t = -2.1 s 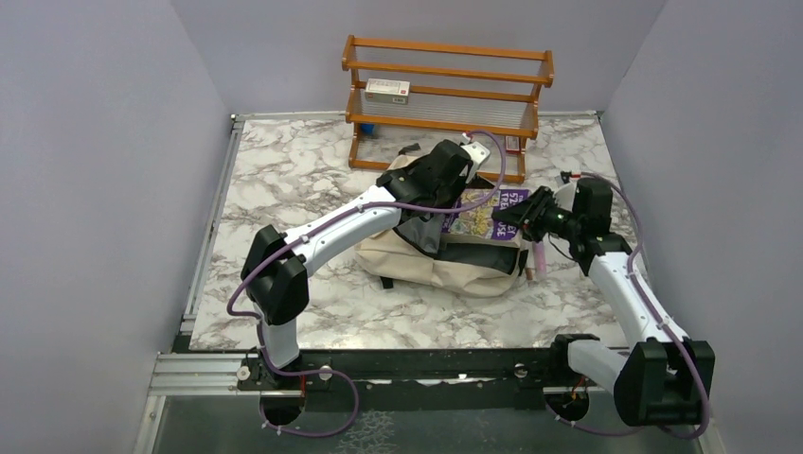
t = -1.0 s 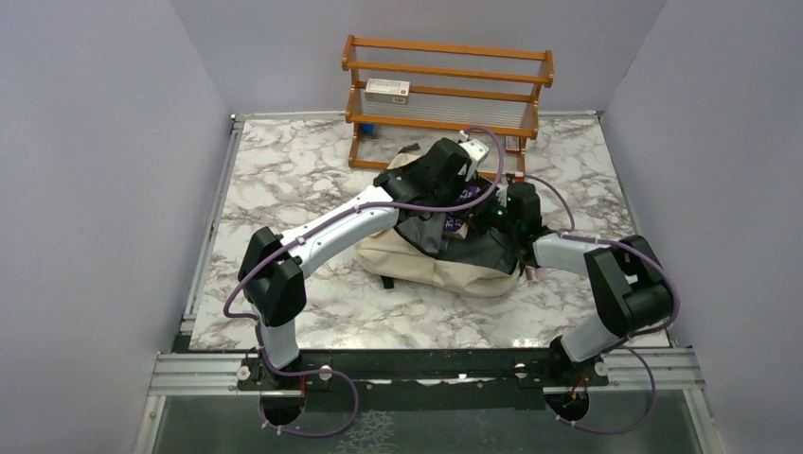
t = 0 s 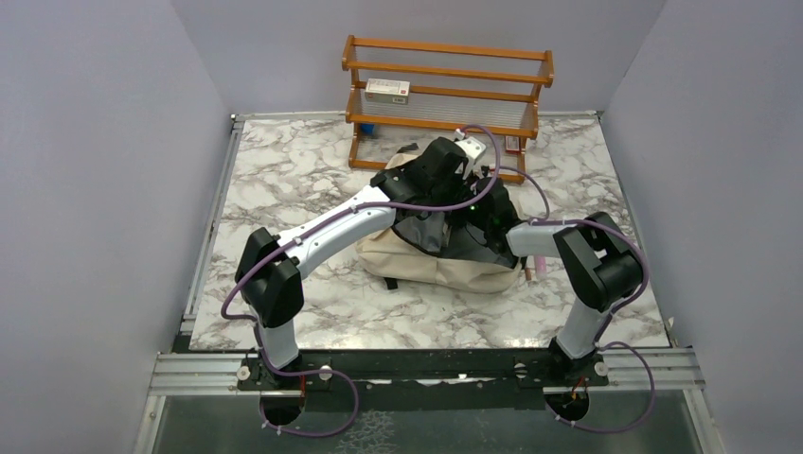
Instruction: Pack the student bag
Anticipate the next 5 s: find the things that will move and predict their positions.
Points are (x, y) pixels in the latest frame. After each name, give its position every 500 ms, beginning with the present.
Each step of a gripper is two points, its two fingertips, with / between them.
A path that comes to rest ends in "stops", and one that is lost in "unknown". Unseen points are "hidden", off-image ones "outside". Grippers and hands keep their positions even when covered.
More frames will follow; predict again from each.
robot's left gripper: (450, 196)/(450, 196) (448, 196)/(448, 196) (447, 200)/(447, 200) (449, 198)/(455, 202) (439, 196)/(454, 206) (422, 190)/(445, 203) (433, 206)/(443, 211) (458, 198)/(458, 198) (477, 197)/(486, 202) (420, 182)/(439, 189) (397, 198)/(419, 205)
robot's right gripper: (422, 201)/(431, 210) (431, 204)/(445, 213) (452, 204)/(471, 211) (484, 222)/(507, 229) (505, 226)/(533, 233) (500, 235)/(514, 238) (508, 233)/(508, 233) (512, 224)/(512, 224) stops

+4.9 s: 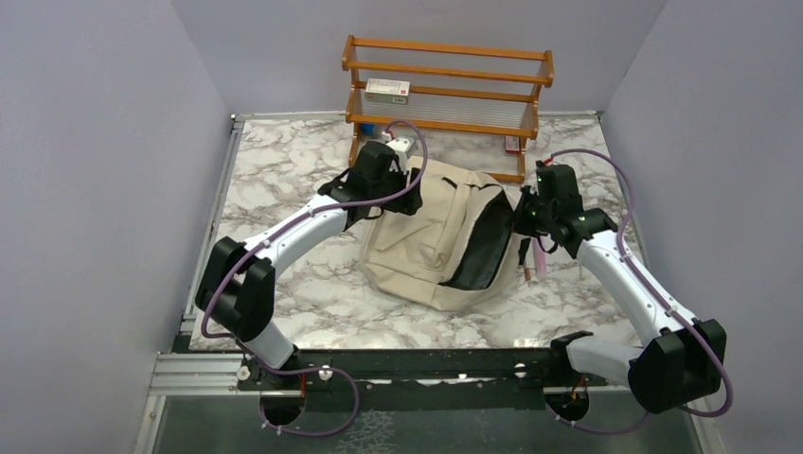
beige backpack: (439, 235) (438, 235) (431, 234) (416, 231) (406, 229) stops
robot's left gripper: (400, 196)/(421, 202) (395, 203)/(414, 209) (400, 202)/(400, 202) (363, 191)/(363, 191) (365, 183)/(373, 184) (386, 217)/(396, 220) (382, 230)/(399, 232) (355, 235)/(380, 229) (336, 263)/(358, 248) (329, 276)/(353, 259) (333, 272)/(344, 264)
robot's right gripper: (508, 223)/(508, 223) (507, 228)/(507, 228) (503, 230)/(503, 230) (485, 235)/(485, 235) (484, 240)/(485, 241) (481, 242)/(491, 245) (486, 231)/(501, 233) (465, 192)/(484, 189) (439, 177)/(454, 173) (451, 174)/(469, 171) (450, 193)/(461, 191)

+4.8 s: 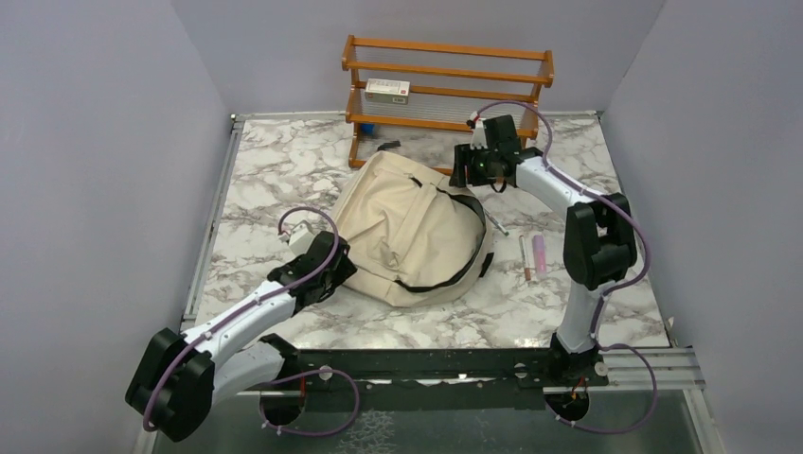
beige backpack: (410, 229) (403, 232) (382, 237) stops
robot's left gripper: (332, 279)/(351, 265) (325, 261)/(330, 257) (303, 229)/(314, 221) (311, 216)/(332, 206) (298, 218)/(323, 207) (295, 216)/(320, 204) (298, 216)/(323, 204) (301, 216)/(326, 204) (307, 215)/(332, 205) stops
robot's right gripper: (450, 184)/(466, 182) (450, 210)/(458, 209) (445, 233)/(454, 232) (440, 216)/(450, 212) (433, 215)/(443, 210) (429, 220)/(438, 214) (427, 221)/(429, 218) (434, 218)/(434, 218) (433, 220)/(441, 213) (427, 225)/(436, 216) (428, 223)/(428, 223)

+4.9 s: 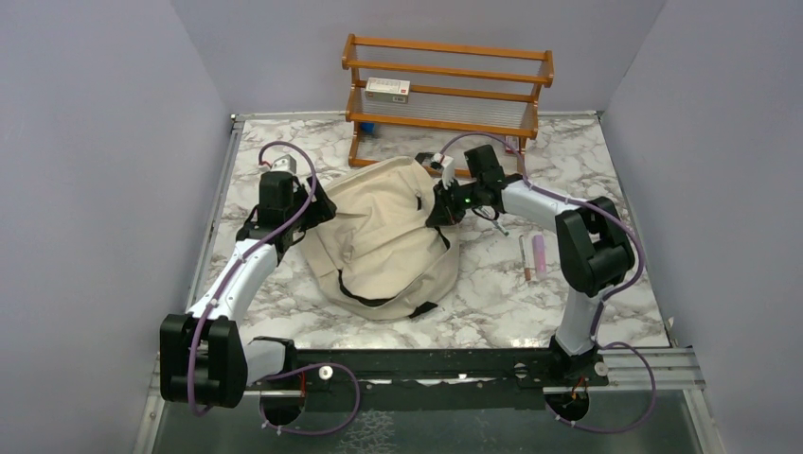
robot's left gripper: (311, 215)/(335, 206) (332, 198)/(357, 195) (354, 190)/(377, 191) (355, 194)/(378, 195) (355, 195)/(378, 196) (355, 196)/(378, 197) (355, 197)/(378, 198) (374, 189)/(396, 195) (400, 179)/(410, 210) (434, 181)/(428, 214) (442, 205)/(433, 229)
robot's right gripper: (427, 223)/(428, 223) (435, 217)/(435, 217) (438, 220)/(438, 220) (434, 226)/(441, 220) (434, 231)/(443, 222) (437, 232)/(442, 228) (442, 221)/(442, 221) (445, 208)/(445, 208) stops

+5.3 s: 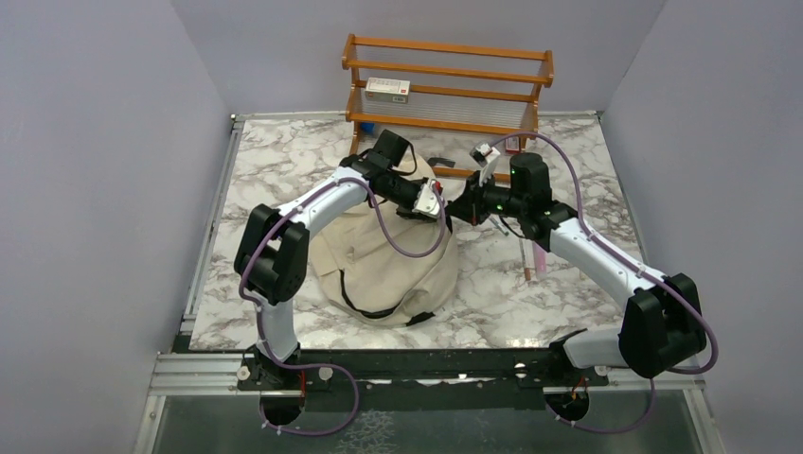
beige backpack: (384, 243) (385, 243) (386, 243) (387, 244) (388, 248) (391, 253) stops
robot's left gripper: (441, 206)/(435, 219) (438, 209)/(438, 210) (437, 204)/(437, 204) (436, 199)/(436, 199) (418, 187)/(418, 187) (420, 209)/(420, 209) (418, 192)/(422, 200) (429, 180)/(428, 214) (441, 190)/(438, 213) (441, 197)/(440, 207) (442, 197)/(442, 197)
robot's right gripper: (444, 210)/(444, 210) (444, 218)/(444, 218) (447, 236)/(447, 236) (452, 228)/(452, 228) (463, 195)/(463, 195) (455, 180)/(455, 180) (449, 190)/(449, 190) (450, 191)/(450, 191) (449, 191)/(449, 191) (435, 188)/(435, 188) (450, 193)/(450, 193)

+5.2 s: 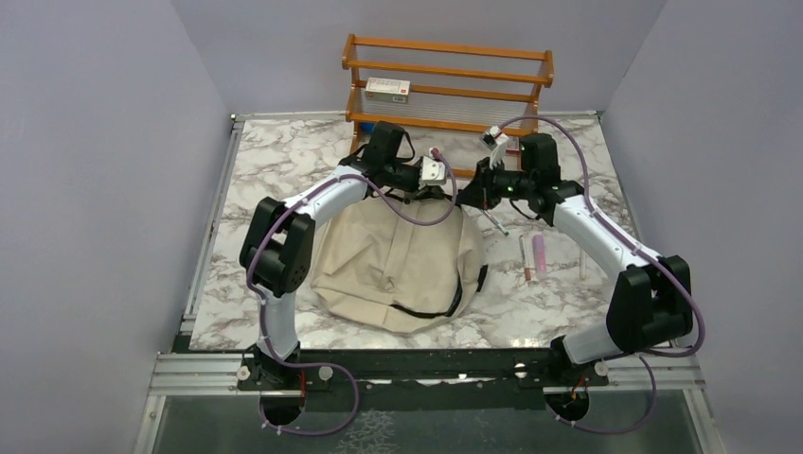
robot's left gripper: (442, 194)/(442, 194) (443, 194)/(443, 194) (434, 191)/(433, 203) (426, 178)/(423, 212) (376, 150)/(401, 165) (373, 162)/(404, 169) (415, 227)/(445, 241) (431, 237)/(460, 252) (442, 245)/(470, 263) (448, 252)/(451, 254) (440, 240)/(440, 240)

